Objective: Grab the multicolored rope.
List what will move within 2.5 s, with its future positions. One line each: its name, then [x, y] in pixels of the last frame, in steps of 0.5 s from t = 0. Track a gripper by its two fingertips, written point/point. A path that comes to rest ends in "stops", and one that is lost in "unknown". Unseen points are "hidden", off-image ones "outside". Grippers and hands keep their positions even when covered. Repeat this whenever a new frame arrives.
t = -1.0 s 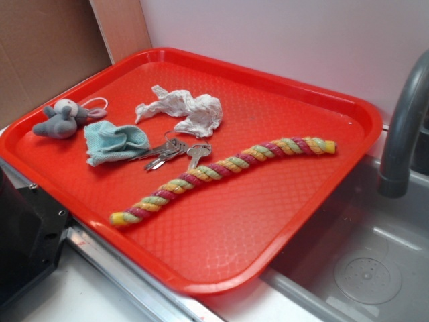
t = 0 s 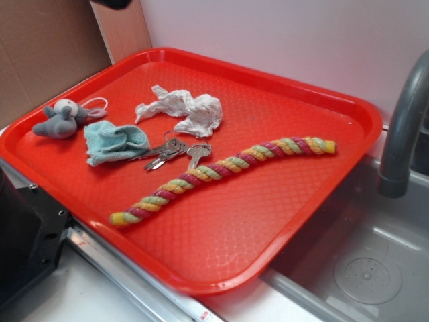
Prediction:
robot's right gripper: outside/[121, 0] [182, 27]/[224, 48] [229, 76]/[270, 100] [250, 117]/[287, 144] [274, 133]/[301, 158] [287, 140]/[301, 153]

